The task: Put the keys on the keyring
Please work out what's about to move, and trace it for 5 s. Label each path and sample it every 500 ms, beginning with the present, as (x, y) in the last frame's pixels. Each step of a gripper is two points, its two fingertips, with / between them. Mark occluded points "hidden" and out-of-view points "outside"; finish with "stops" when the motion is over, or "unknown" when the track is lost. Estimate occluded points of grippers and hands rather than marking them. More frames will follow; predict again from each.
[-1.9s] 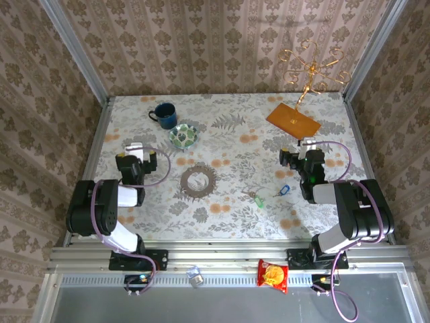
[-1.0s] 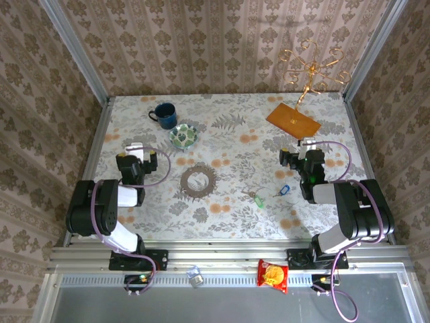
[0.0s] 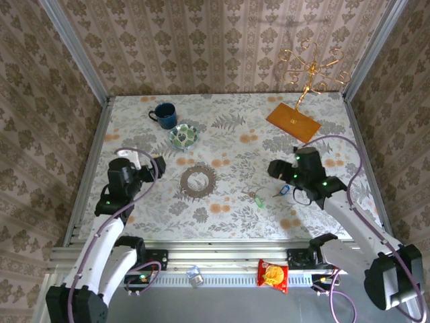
metal disc with keyrings: (198, 181) (198, 181) (198, 181) (198, 181) (198, 181) (198, 181) (197, 183) (196, 185) (208, 189) (220, 193) (216, 195)
robot's left gripper: (137, 161)/(159, 157) (158, 191)/(173, 186) (164, 185)/(175, 181) (174, 185)/(181, 183) (177, 185)/(181, 184) (180, 186)/(182, 185) (181, 184)/(181, 184) (194, 173)/(194, 173) (206, 177)/(206, 177) (213, 184)/(213, 185) (216, 186)/(216, 187)
robot's right gripper: (272, 167)/(288, 172) (230, 181)/(242, 182) (231, 181)/(242, 183) (233, 181)/(243, 182) (234, 182)/(243, 183) (236, 183)/(245, 185) (239, 180)/(248, 182) (239, 166)/(246, 163) (226, 181)/(228, 171) (219, 189)/(219, 182) (216, 190)/(216, 184)

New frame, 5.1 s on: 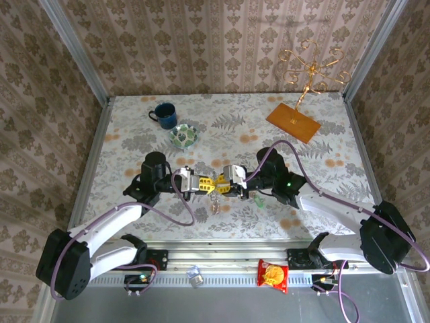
robot's right gripper: (216, 190)/(215, 184) (217, 187)/(217, 186) (218, 190)/(218, 189) (219, 193)/(220, 190) (220, 190)/(220, 190) (219, 192)/(219, 191) (219, 194)/(219, 189) (218, 192)/(218, 191) stops

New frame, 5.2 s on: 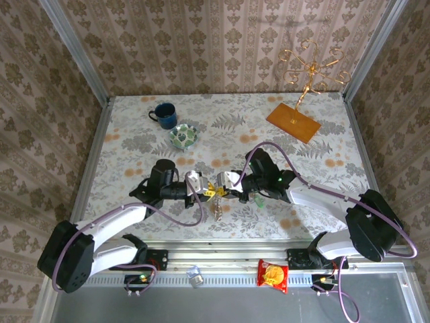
key with green tag: (255, 199) (255, 199) (255, 199) (255, 199) hidden (254, 203) (249, 202) (247, 202) (246, 203) (245, 200) (239, 194)
robot's right gripper: (218, 193)/(218, 193) (224, 189)/(226, 179) (256, 199)/(264, 198) (257, 202)/(263, 201) (263, 199)/(264, 199) (261, 206)/(261, 206) (253, 197)/(262, 196) (249, 204)/(255, 202) (250, 203)/(254, 202) (251, 201)/(251, 201) (244, 188)/(244, 187)

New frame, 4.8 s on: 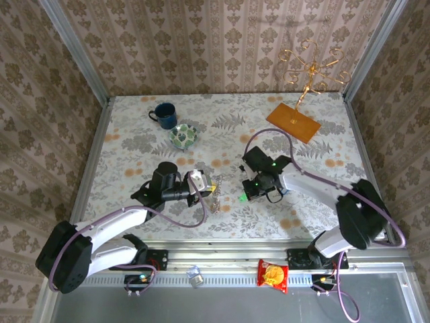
key with green tag: (244, 195) (230, 191) (227, 192) (220, 192) (221, 192) (221, 192) stops
robot's right gripper: (249, 194)/(249, 194) (235, 188)/(235, 187) (228, 190)/(228, 190) (222, 186)/(222, 186) (224, 189)/(224, 188) (223, 189)/(223, 188) (224, 188)/(224, 187) (227, 189)/(230, 182) (225, 189)/(225, 183) (224, 189)/(224, 188) (223, 189)/(223, 189)

